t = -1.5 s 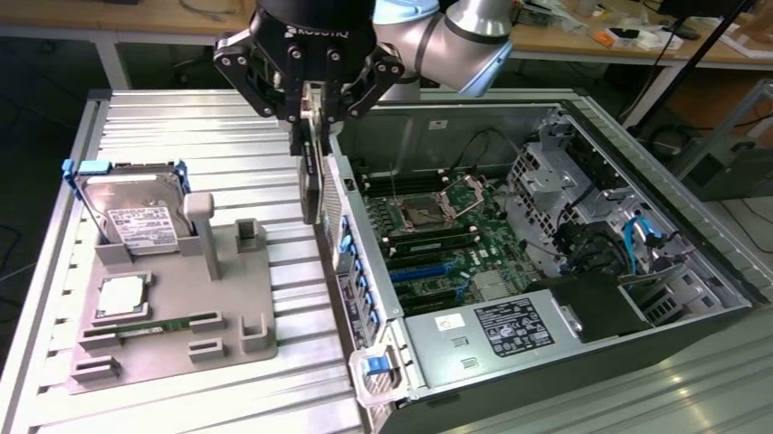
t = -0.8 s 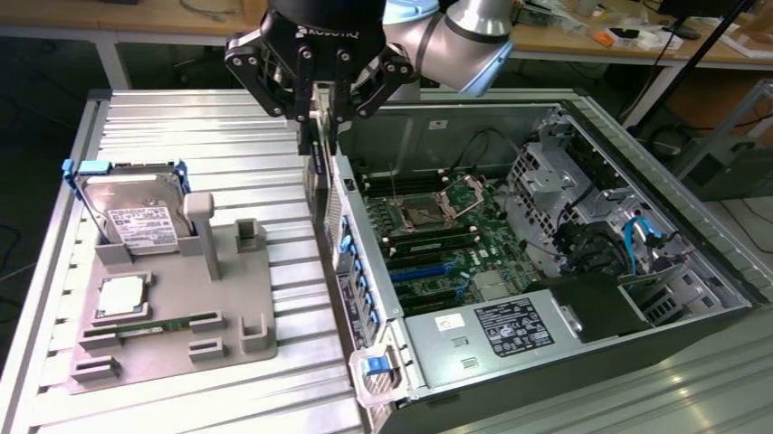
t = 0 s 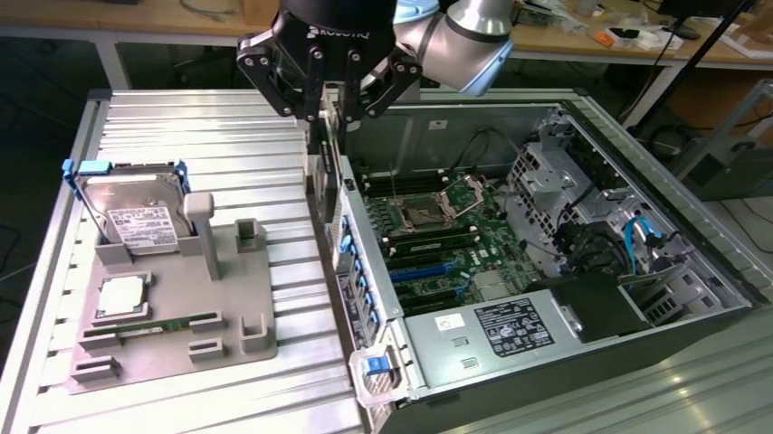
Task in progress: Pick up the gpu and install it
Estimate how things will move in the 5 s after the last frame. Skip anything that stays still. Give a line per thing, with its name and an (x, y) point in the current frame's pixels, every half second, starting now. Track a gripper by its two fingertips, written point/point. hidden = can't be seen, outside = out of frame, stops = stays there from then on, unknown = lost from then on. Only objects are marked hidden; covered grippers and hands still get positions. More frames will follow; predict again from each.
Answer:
graphics card with black fan: (329, 164) (333, 163) (338, 163) (343, 163) (348, 162) (351, 162) (355, 161) (358, 160) stops
gripper: (335, 146)/(316, 146) (340, 146)/(321, 146) (344, 146)/(325, 146) (349, 146)/(330, 146) (352, 145)/(334, 145) (356, 145)/(338, 145) (360, 145)/(342, 145) (364, 145)/(346, 145) (368, 145)/(350, 145) stops

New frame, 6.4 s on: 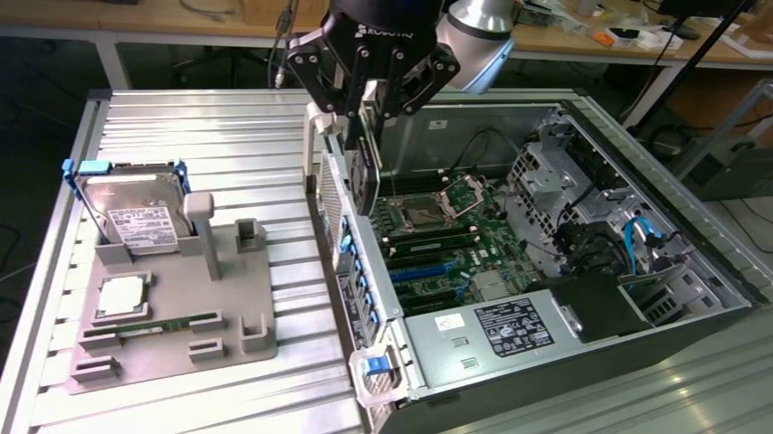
graphics card with black fan: (365, 157) (365, 156) (365, 156) (368, 156) (375, 155) (385, 154) (393, 154) (401, 153) (409, 153) (417, 152) (425, 151)
gripper: (369, 142)/(352, 142) (370, 141)/(352, 141) (370, 140)/(352, 140) (372, 140)/(354, 140) (379, 139)/(362, 139) (389, 139)/(372, 139) (399, 138)/(382, 138) (406, 138)/(389, 138) (414, 138)/(397, 138) (422, 137)/(405, 137) (431, 137)/(415, 137)

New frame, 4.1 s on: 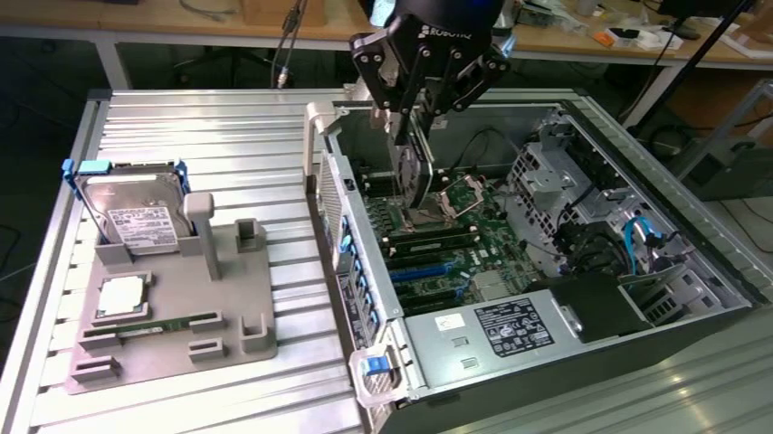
graphics card with black fan: (411, 153) (419, 152) (427, 150) (434, 150) (442, 149) (450, 148) (457, 148) (464, 147) (471, 146) (477, 145) (483, 144)
gripper: (415, 138)/(399, 138) (425, 137)/(408, 137) (433, 137)/(417, 137) (441, 136)/(425, 136) (450, 136)/(434, 136) (458, 136)/(442, 136) (465, 135)/(450, 135) (472, 135)/(457, 135) (478, 135)/(463, 135) (484, 135)/(469, 134) (492, 134)/(477, 134)

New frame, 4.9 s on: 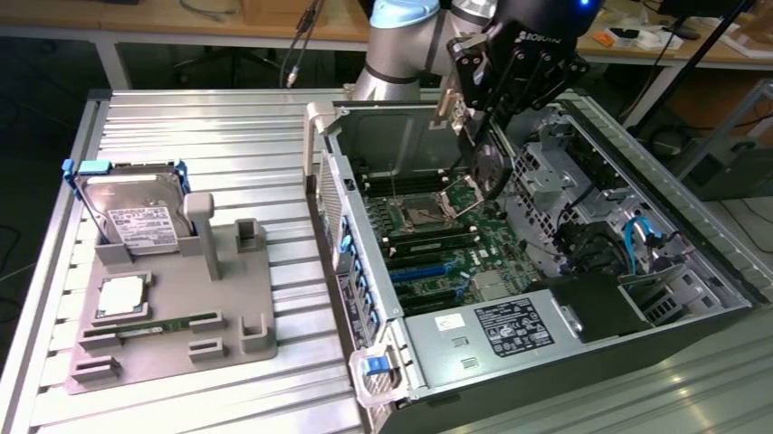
graphics card with black fan: (482, 145) (489, 144) (497, 142) (504, 141) (512, 140) stops
gripper: (489, 134)/(475, 134) (498, 134)/(484, 134) (508, 133)/(494, 133) (520, 133)/(506, 133) (528, 132)/(514, 132) stops

